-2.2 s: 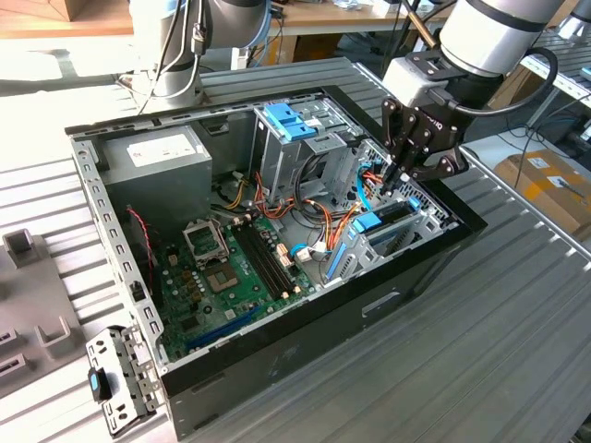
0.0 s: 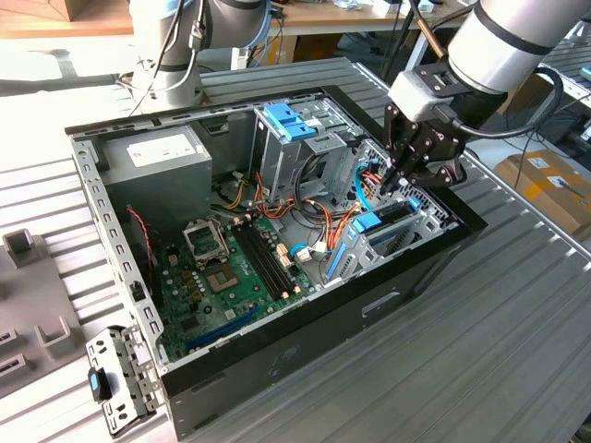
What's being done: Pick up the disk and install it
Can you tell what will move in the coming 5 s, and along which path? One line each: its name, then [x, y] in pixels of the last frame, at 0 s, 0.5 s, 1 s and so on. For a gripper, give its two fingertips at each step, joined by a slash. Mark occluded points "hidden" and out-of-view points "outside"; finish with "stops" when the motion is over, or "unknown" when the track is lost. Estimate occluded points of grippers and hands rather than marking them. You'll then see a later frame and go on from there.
power cable with black connectors: [376, 181] [376, 182] [376, 183] [377, 183] [377, 184] [377, 185] [378, 185] [382, 187] [384, 189] stops
gripper: [391, 182]/[394, 187] [391, 185]/[394, 189] [392, 186]/[395, 191] [392, 188]/[395, 192] [392, 189]/[395, 193] [392, 190]/[395, 194] [392, 191]/[395, 195] [398, 194]/[401, 199] [402, 196]/[405, 201] stops

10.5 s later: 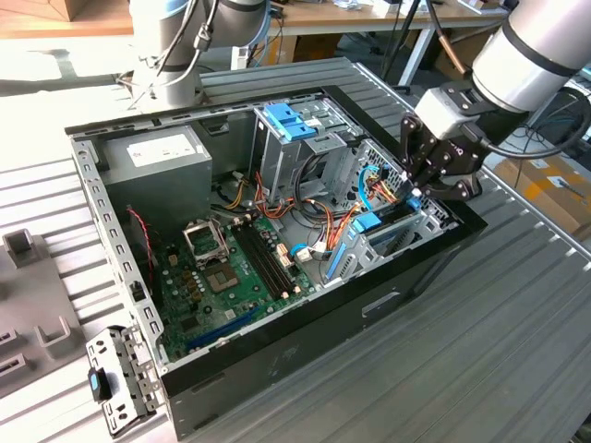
gripper: [405, 195]/[405, 195] [402, 199]/[402, 199] [405, 193]/[406, 193] [411, 184]/[411, 185] [416, 179]/[416, 180] [423, 171]/[424, 171] [424, 169]/[424, 170] [424, 169]/[424, 170] [424, 169]/[424, 170] [421, 166]/[427, 174] [420, 163]/[429, 175]

